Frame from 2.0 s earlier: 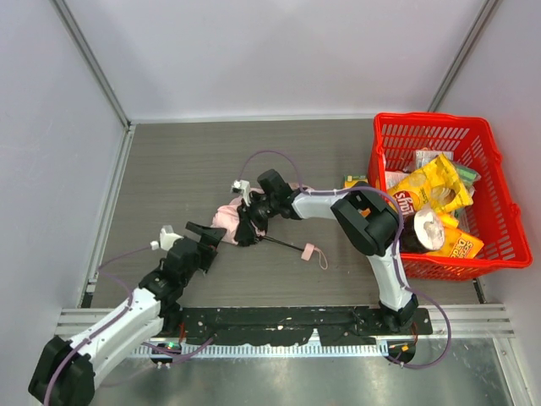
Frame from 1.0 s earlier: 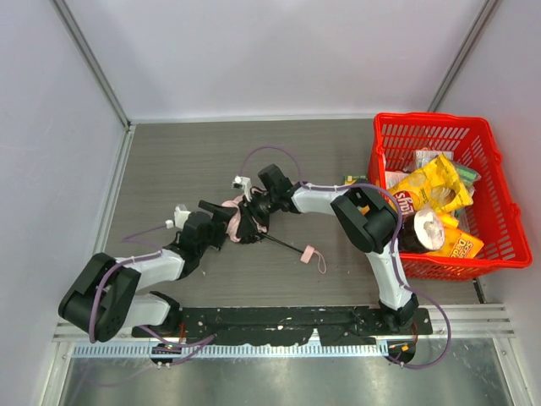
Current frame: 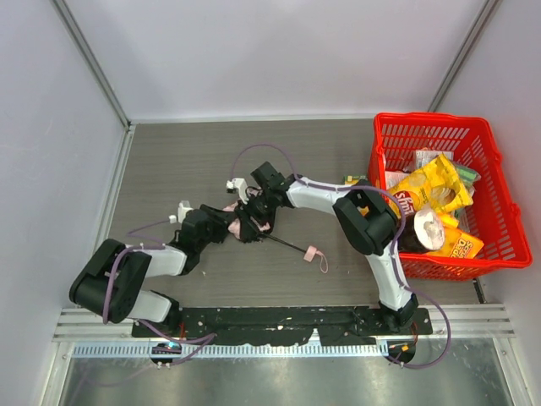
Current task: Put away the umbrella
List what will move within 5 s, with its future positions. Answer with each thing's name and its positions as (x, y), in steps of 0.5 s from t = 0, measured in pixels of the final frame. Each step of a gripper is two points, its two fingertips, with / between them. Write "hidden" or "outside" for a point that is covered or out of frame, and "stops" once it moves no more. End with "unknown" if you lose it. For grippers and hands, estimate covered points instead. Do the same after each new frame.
robot's left gripper: (231, 223)/(235, 213) (231, 230)/(235, 219) (231, 235)/(235, 224) (229, 239)/(233, 227) (228, 242)/(232, 230) (227, 245)/(230, 233) (228, 245)/(232, 233) (227, 247)/(230, 235) (226, 248)/(229, 235) (224, 248)/(227, 237) (213, 248)/(220, 222)
robot's right gripper: (241, 240)/(245, 230) (257, 247)/(268, 229) (236, 247)/(243, 222) (238, 245)/(244, 224) (242, 245)/(256, 222) (228, 250)/(245, 231) (246, 251)/(261, 232) (250, 253)/(263, 230) (233, 256)/(241, 233) (238, 246)/(240, 241) (236, 247)/(239, 240)

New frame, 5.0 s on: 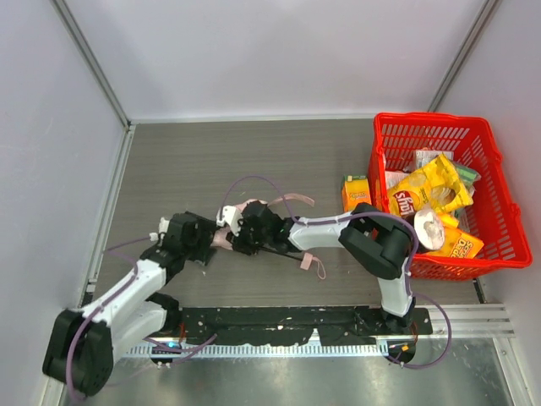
robot's left gripper: (214, 248)/(221, 224) (206, 242)/(216, 219) (224, 238)/(233, 214) (226, 235)/(233, 216) (228, 227)/(230, 220) (224, 231)/(226, 224) stops
robot's right gripper: (236, 248)/(239, 240) (236, 244)/(238, 240) (236, 242)/(237, 240) (236, 238)/(238, 237) (236, 237)/(239, 235) (240, 234)/(258, 226) (232, 234)/(250, 224) (259, 245)/(275, 235) (237, 239)/(251, 220) (229, 245)/(237, 223) (234, 234)/(238, 226)

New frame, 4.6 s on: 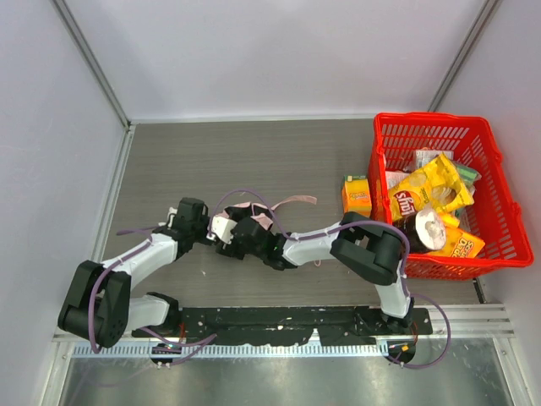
pink and black folding umbrella: (249, 228) (248, 228) (247, 227) (245, 226) (247, 231) (245, 237) (246, 237) (244, 239) stops
robot's left gripper: (223, 232)/(225, 225) (222, 233)/(224, 226) (203, 244)/(211, 219) (211, 243)/(217, 222) (224, 236)/(228, 213) (223, 246)/(228, 220) (225, 241)/(229, 221) (225, 238)/(228, 221) (225, 238)/(228, 228) (224, 230)/(227, 223) (227, 228)/(231, 221)
robot's right gripper: (230, 243)/(238, 222) (234, 236)/(238, 227) (234, 238)/(238, 228) (231, 238)/(234, 234) (232, 237)/(235, 237) (226, 243)/(229, 243) (227, 243)/(230, 242) (222, 244)/(225, 242) (227, 245)/(235, 243) (264, 225)/(279, 232) (255, 221)/(262, 227)

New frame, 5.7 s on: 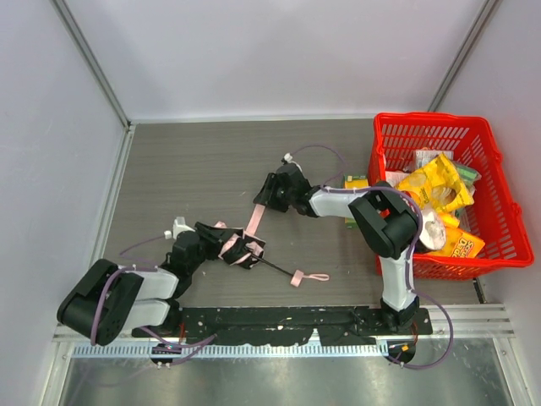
pink and black folding umbrella: (245, 247) (246, 244) (247, 242) (247, 241) (247, 241) (247, 240) (248, 240) stops
robot's right gripper: (255, 202)/(266, 206) (257, 195)/(257, 196) (269, 205)/(289, 200) (257, 204)/(258, 204) (253, 201)/(253, 201) (250, 202)/(252, 202) (249, 200)/(250, 200) (249, 192)/(256, 190) (239, 222)/(252, 203) (229, 247)/(238, 226) (230, 243)/(237, 229)

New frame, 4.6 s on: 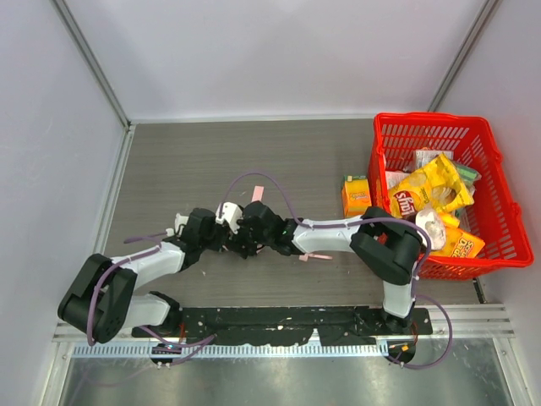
pink and black folding umbrella: (249, 236) (247, 236) (247, 236) (244, 234) (243, 229) (241, 227) (241, 226) (242, 225) (243, 221) stops
robot's left gripper: (229, 239)/(232, 228) (227, 238)/(230, 227) (227, 238)/(230, 227) (227, 236)/(229, 226) (219, 242)/(223, 220) (206, 246)/(215, 227) (213, 235)/(226, 216) (218, 235)/(228, 222) (228, 229)/(228, 228) stops
robot's right gripper: (230, 248)/(238, 228) (232, 248)/(240, 229) (235, 248)/(244, 230) (237, 246)/(241, 236) (239, 240)/(243, 232) (238, 239)/(242, 232) (238, 239)/(242, 232) (238, 239)/(242, 232) (239, 237)/(243, 231) (241, 232)/(245, 228) (242, 232)/(245, 230)

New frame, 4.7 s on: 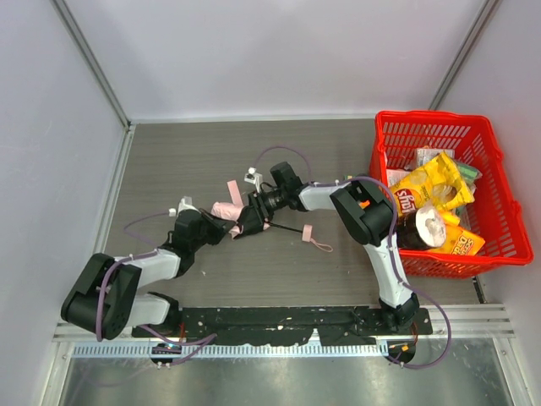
pink and black folding umbrella: (246, 217) (244, 221) (243, 224) (243, 224) (243, 224) (244, 225) (245, 225) (245, 225) (243, 229) (240, 240) (239, 245)
robot's left gripper: (232, 226)/(232, 226) (230, 230)/(231, 229) (212, 251)/(222, 236) (213, 232)/(223, 206) (215, 240)/(225, 215) (226, 229)/(232, 212) (225, 229)/(232, 212) (230, 223)/(235, 209) (231, 219)/(233, 213) (226, 230)/(228, 224) (221, 237)/(224, 230)
robot's right gripper: (242, 232)/(245, 229) (242, 236)/(245, 233) (241, 239)/(245, 234) (241, 239)/(245, 234) (241, 239)/(245, 234) (240, 238)/(244, 235) (236, 236)/(240, 236) (235, 232)/(238, 235) (235, 237)/(238, 239) (248, 228)/(264, 218) (225, 240)/(237, 219)

